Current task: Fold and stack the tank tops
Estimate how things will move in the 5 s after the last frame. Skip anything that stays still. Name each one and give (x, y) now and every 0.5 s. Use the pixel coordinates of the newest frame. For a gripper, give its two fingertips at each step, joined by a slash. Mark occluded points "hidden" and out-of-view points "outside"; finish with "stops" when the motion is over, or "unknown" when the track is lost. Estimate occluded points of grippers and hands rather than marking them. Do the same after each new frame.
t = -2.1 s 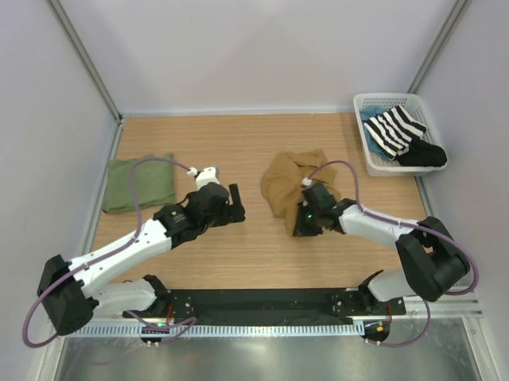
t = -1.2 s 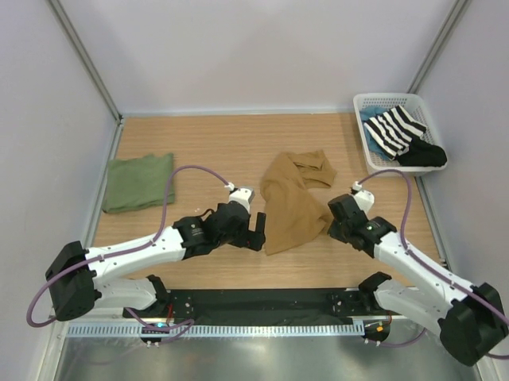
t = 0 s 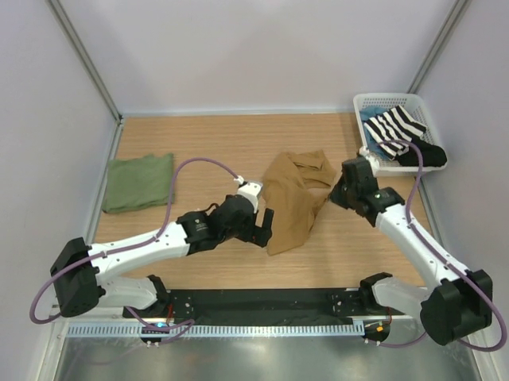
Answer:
tan tank top: (294, 197) (303, 194) (307, 196) (302, 199) (273, 209) (255, 221) (249, 225) (250, 224) (261, 205) (277, 172) (303, 223)
robot's left gripper: (245, 223)/(271, 233) (270, 193)/(297, 208) (283, 178)/(310, 193) (302, 177)/(302, 177) (234, 208)/(234, 208) (194, 223)/(194, 223) (191, 225)/(191, 225) (190, 225)/(190, 225) (191, 179)/(191, 179) (190, 159)/(190, 159) (209, 155)/(209, 155)
robot's right gripper: (331, 196)/(331, 196) (320, 149)/(320, 149) (307, 159)/(307, 159) (302, 160)/(305, 161) (303, 173)/(321, 179) (296, 188)/(308, 191) (267, 186)/(276, 189) (271, 188)/(271, 188) (294, 118)/(294, 118) (342, 130)/(342, 130) (338, 128)/(338, 128)

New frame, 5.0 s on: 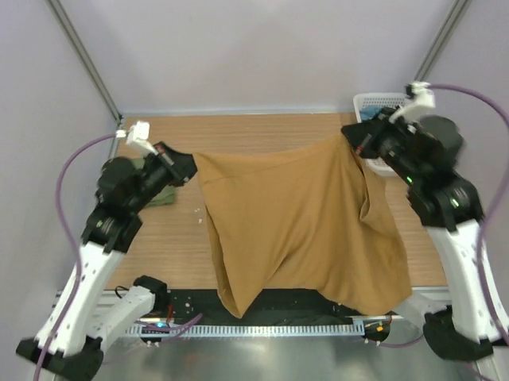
tan tank top: (303, 227) (295, 211) (288, 203) (288, 203) (288, 203) (288, 203) (288, 203) (287, 202) (280, 191) (271, 155) (236, 171)
robot's left gripper: (206, 156)/(206, 156) (218, 178)/(229, 169) (218, 166)/(226, 159) (223, 172)/(234, 164) (220, 171)/(230, 166) (220, 175)/(229, 171) (221, 175)/(227, 173) (223, 173)/(223, 173) (219, 148)/(219, 148) (204, 106)/(204, 106) (161, 140)/(161, 140)
robot's right gripper: (343, 127)/(343, 127) (316, 157)/(329, 163) (311, 149)/(319, 153) (309, 156)/(317, 159) (310, 159)/(310, 159) (308, 160)/(308, 160) (308, 161)/(308, 161) (309, 155)/(309, 155) (314, 135)/(314, 135) (323, 104)/(323, 104) (360, 118)/(360, 118)

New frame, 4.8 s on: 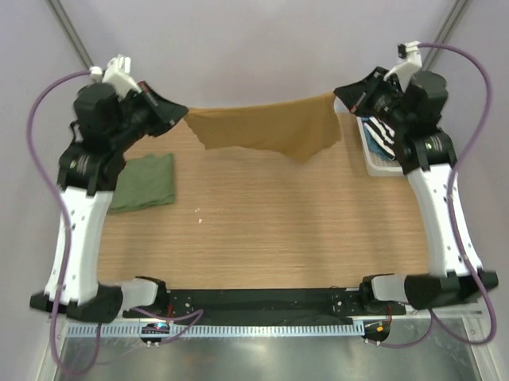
tan tank top: (272, 127) (200, 216) (182, 237) (216, 205) (226, 186) (227, 184) (226, 185) (234, 179) (247, 147) (260, 169) (277, 201)
robot's left gripper: (186, 107)/(186, 107) (158, 141)/(158, 141) (206, 156)/(206, 155) (207, 114)/(207, 114) (207, 97)/(207, 97) (214, 97)/(214, 97) (210, 98)/(210, 98) (206, 95)/(206, 95) (198, 90)/(198, 90) (164, 144)/(164, 144) (214, 122)/(214, 122)
robot's right gripper: (337, 90)/(337, 90) (368, 127)/(368, 127) (293, 176)/(301, 177) (276, 179)/(283, 177) (251, 207)/(259, 201) (243, 203)/(254, 195) (242, 201)/(246, 197) (251, 190)/(252, 189) (300, 110)/(300, 110) (335, 139)/(336, 139) (297, 132)/(297, 132)

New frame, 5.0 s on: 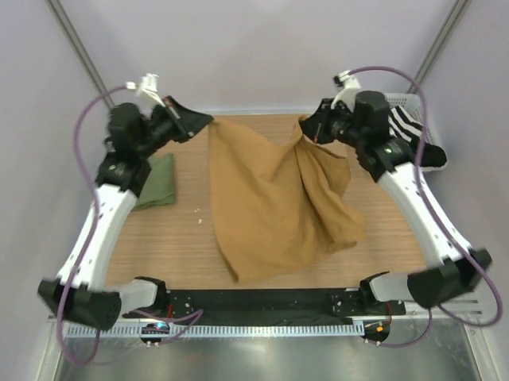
tan tank top: (277, 202) (275, 192) (272, 178) (270, 171) (270, 171) (270, 171) (270, 171) (267, 175) (269, 179) stops
robot's left gripper: (211, 115)/(211, 115) (223, 161)/(223, 161) (208, 139)/(220, 127) (207, 155)/(223, 144) (226, 218)/(242, 213) (229, 233)/(243, 229) (239, 230)/(241, 229) (223, 227)/(223, 227) (209, 226)/(209, 226) (208, 228)/(208, 227) (204, 228)/(204, 228)
robot's right gripper: (299, 126)/(300, 126) (291, 153)/(291, 153) (289, 119)/(303, 123) (312, 148)/(322, 151) (326, 193)/(334, 196) (329, 197)/(336, 200) (330, 199)/(339, 202) (326, 201)/(334, 204) (346, 202)/(346, 202) (349, 198)/(357, 202) (348, 205)/(350, 206)

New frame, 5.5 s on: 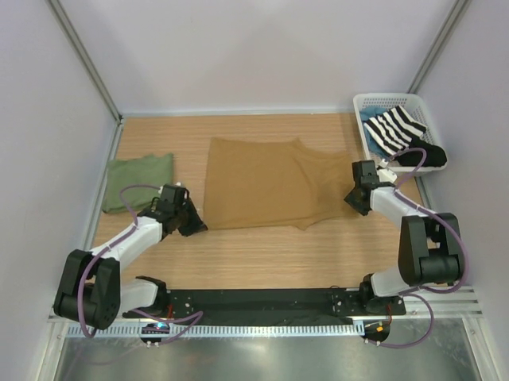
tan tank top: (274, 184) (274, 184) (274, 185) (274, 186) (278, 193) (280, 196) (281, 198) stops
robot's left gripper: (206, 227)/(206, 227) (206, 229)/(206, 229) (206, 230)/(206, 230) (206, 231)/(206, 231) (208, 249)/(217, 246) (193, 213)/(214, 202) (207, 150)/(223, 141) (213, 151)/(227, 144) (216, 149)/(228, 142) (216, 152)/(226, 148) (218, 152)/(224, 149)
robot's right gripper: (352, 203)/(359, 209) (318, 206)/(329, 211) (305, 223)/(317, 227) (305, 223)/(305, 223) (313, 241)/(319, 243) (308, 188)/(325, 191) (308, 147)/(322, 151) (303, 149)/(313, 151) (305, 154)/(305, 154) stops

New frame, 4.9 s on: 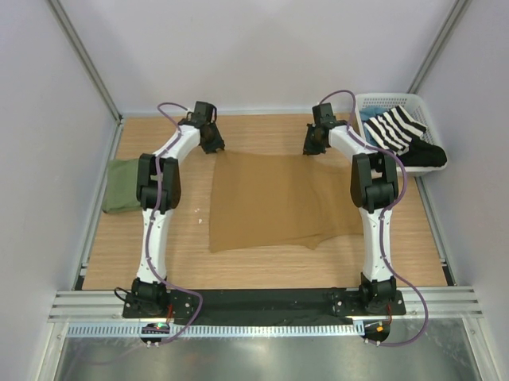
tan tank top: (282, 200) (282, 200) (283, 200) (284, 201) (286, 208) (287, 211) (287, 212) stops
robot's left gripper: (218, 151)/(223, 149) (223, 150)/(223, 150) (219, 153)/(220, 153) (220, 153)/(220, 153) (216, 170)/(216, 170) (214, 179)/(215, 179) (216, 193)/(217, 193) (209, 201)/(213, 200) (210, 190)/(215, 188) (221, 204)/(221, 204) (216, 207)/(219, 206)
robot's right gripper: (305, 154)/(305, 154) (305, 154)/(305, 154) (306, 150)/(306, 150) (310, 157)/(310, 157) (312, 171)/(312, 171) (313, 185)/(313, 185) (316, 199)/(316, 199) (317, 202)/(321, 204) (319, 193)/(324, 195) (314, 205)/(316, 205) (315, 199)/(320, 201)

